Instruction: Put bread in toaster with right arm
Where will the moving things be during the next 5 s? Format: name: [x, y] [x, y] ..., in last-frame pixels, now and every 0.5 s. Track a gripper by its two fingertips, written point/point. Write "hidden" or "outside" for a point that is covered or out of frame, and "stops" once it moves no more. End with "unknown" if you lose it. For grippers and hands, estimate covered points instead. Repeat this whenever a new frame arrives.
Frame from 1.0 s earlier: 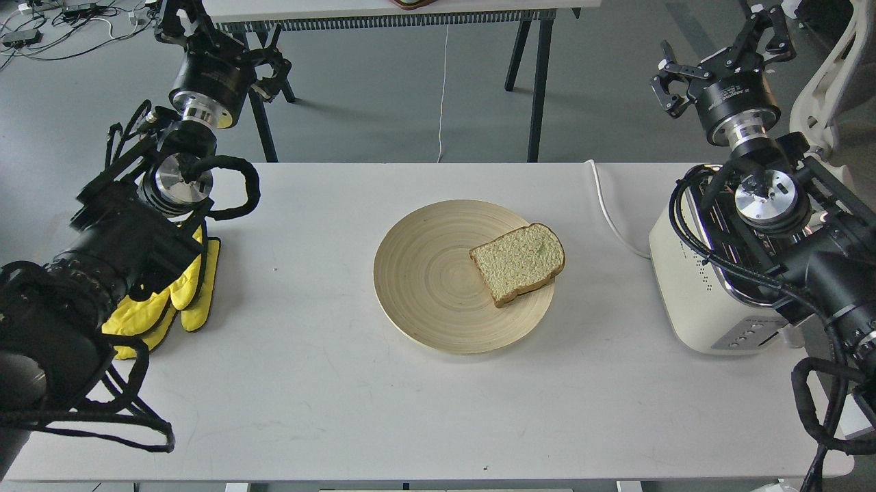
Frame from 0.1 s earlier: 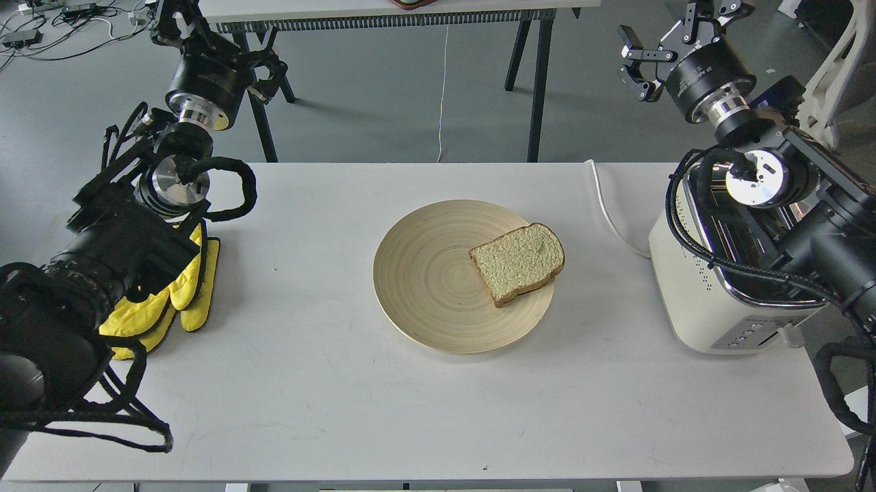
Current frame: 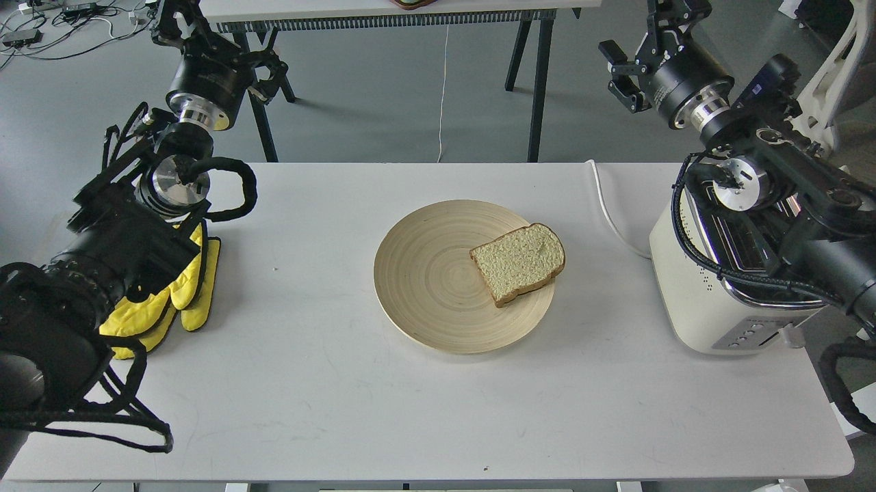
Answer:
slice of bread: [517, 262] [517, 262] [517, 263] [517, 264] [514, 262] [511, 261] [537, 241] [612, 188] [687, 134] [759, 151] [778, 197]
robot's right gripper: outside/[609, 39] [528, 111]/[554, 139] [543, 209]/[576, 209] [537, 233]/[566, 232] [541, 239]/[568, 240] [543, 239]/[552, 240] [545, 235]/[545, 235] [566, 153]/[566, 153] [708, 50]/[708, 50] [812, 113]/[812, 113] [821, 152]/[821, 152]

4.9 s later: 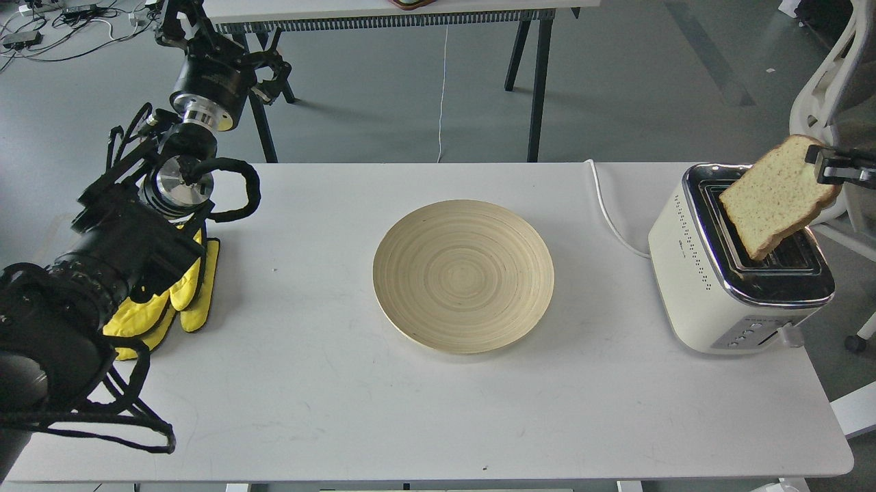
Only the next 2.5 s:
slice of bread: [779, 195] [771, 205] [747, 223] stops
robot's right gripper: [821, 151]/[821, 151] [786, 165]/[832, 164] [777, 107]/[839, 113] outside/[741, 4] outside/[699, 11] outside/[662, 23]

